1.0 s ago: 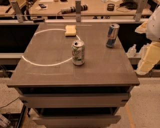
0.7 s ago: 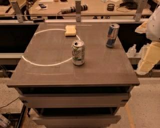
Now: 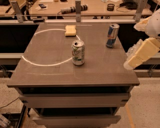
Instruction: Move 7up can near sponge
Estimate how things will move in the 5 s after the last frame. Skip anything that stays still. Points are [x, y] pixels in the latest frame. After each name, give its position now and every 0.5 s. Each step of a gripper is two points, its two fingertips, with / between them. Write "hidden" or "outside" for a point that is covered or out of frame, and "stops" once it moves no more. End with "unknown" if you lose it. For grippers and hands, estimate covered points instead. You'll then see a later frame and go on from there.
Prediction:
7up can: [78, 53] [78, 53] [78, 53] [78, 53] [78, 53] [78, 53] [78, 53] [79, 52] [81, 49] [85, 41] [58, 45]
robot gripper with yellow fingers: [126, 67]/[128, 58] [109, 62]/[112, 54] [93, 58]/[96, 51] [83, 58]/[86, 51] [74, 61]/[77, 54] [70, 62]/[74, 55] [71, 61]/[75, 54] [74, 58]/[77, 52] [80, 53]/[82, 48] [92, 42]/[93, 40] [98, 34]/[99, 32]

